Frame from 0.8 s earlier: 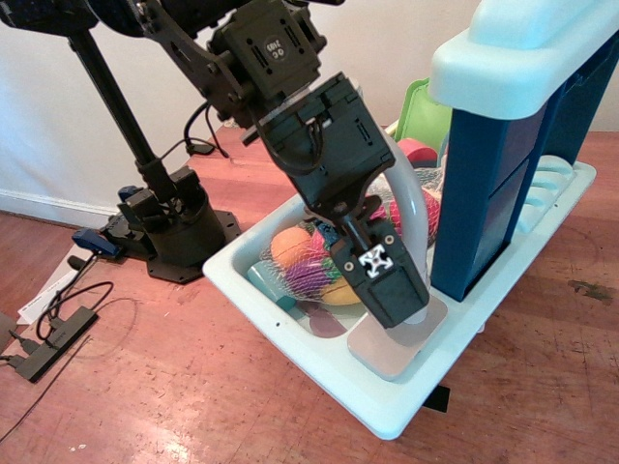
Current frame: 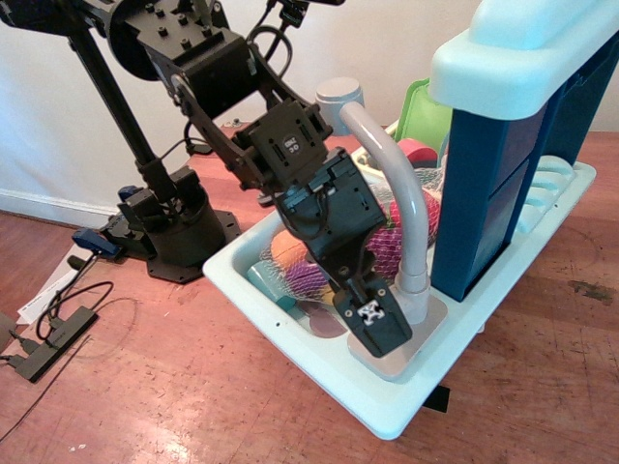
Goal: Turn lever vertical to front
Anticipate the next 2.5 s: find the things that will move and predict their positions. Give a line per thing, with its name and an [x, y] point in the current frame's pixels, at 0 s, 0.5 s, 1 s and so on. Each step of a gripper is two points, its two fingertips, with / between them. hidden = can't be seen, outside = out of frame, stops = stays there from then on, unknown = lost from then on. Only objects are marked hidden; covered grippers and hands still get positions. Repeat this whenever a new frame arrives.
black robot gripper: [394, 347]/[391, 333] [402, 343]/[399, 329] [411, 339]/[407, 326] [370, 305]/[370, 295] [305, 257]/[307, 250] [264, 231]/[267, 225]

